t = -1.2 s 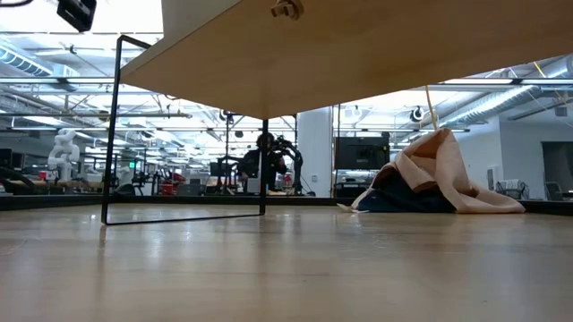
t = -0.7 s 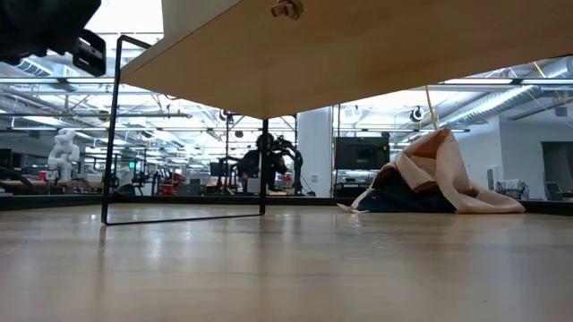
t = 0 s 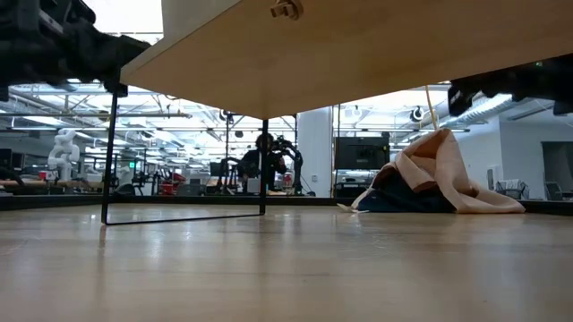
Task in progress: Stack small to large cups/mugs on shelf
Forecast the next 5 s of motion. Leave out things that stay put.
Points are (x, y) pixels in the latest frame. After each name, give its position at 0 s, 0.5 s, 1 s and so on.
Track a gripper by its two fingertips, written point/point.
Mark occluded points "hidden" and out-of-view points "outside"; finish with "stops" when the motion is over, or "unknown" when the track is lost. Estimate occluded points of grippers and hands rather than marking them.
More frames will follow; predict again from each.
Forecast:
left gripper: (152, 48)/(148, 45) (161, 92)/(158, 89) (167, 106)/(165, 102) (168, 106)/(165, 102) (168, 106)/(165, 101) (168, 106)/(165, 101) (165, 94)/(162, 90) (151, 51)/(146, 48) (139, 61)/(135, 57) (133, 66)/(129, 62) (135, 64)/(132, 61)
right gripper: (423, 71)/(425, 66) (418, 93)/(421, 89) (420, 91)/(422, 88) (427, 86)/(429, 82) (434, 90)/(437, 86) (441, 83)/(443, 80) stops

